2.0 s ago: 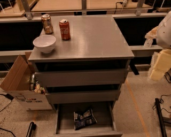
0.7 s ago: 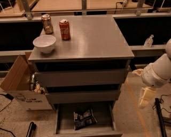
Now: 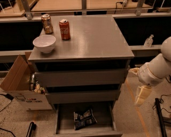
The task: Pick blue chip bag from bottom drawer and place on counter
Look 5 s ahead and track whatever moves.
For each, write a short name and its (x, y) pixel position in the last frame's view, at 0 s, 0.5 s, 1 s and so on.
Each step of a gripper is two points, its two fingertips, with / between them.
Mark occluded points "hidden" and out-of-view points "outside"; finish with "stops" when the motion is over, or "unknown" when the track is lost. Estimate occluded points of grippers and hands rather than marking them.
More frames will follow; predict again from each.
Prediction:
robot gripper: (129, 70)/(136, 105) (120, 74)/(122, 104) (116, 78)/(112, 106) (114, 79)/(111, 108) (109, 92)/(109, 113) (106, 103)/(107, 114) (103, 108)/(104, 109) (95, 110)/(96, 112) (92, 109)/(92, 114) (91, 106)/(91, 115) (91, 103)/(90, 116)

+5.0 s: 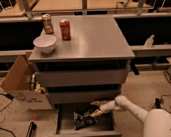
blue chip bag: (84, 119) (84, 119) (84, 119) (84, 119) (84, 119) (84, 118) (84, 118) (84, 118) (84, 119) (85, 118) (87, 115)
robot gripper: (91, 103)/(90, 116) (91, 103)/(92, 122) (89, 105)/(90, 123) (88, 108)/(88, 127) (86, 110)/(87, 126) (85, 110)/(86, 122) (84, 111)/(85, 118) (83, 110)/(86, 118) (83, 109)/(86, 119) (83, 108)/(87, 118) (85, 104)/(90, 114)

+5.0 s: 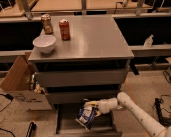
blue chip bag: (87, 115) (89, 111) (89, 108) (91, 102) (95, 89) (100, 68) (101, 51) (98, 38) (94, 33) (90, 32) (90, 35)
robot gripper: (85, 104)/(90, 114) (86, 99)/(93, 111) (86, 96)/(94, 108) (87, 90)/(95, 102) (91, 79)/(100, 89) (95, 58)/(104, 68) (97, 40)/(107, 50) (97, 27)/(104, 40) (94, 21)/(99, 35) (90, 20)/(95, 36) (90, 17)/(95, 38)

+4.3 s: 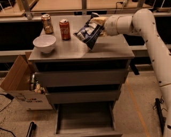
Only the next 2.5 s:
blue chip bag: (90, 32) (90, 34) (90, 36) (91, 38) (92, 37) (94, 36)
robot gripper: (91, 21)/(95, 35) (90, 18)/(95, 37) (89, 16)/(95, 40) (91, 12)/(97, 41) (96, 7)/(101, 40) (101, 2)/(105, 39)

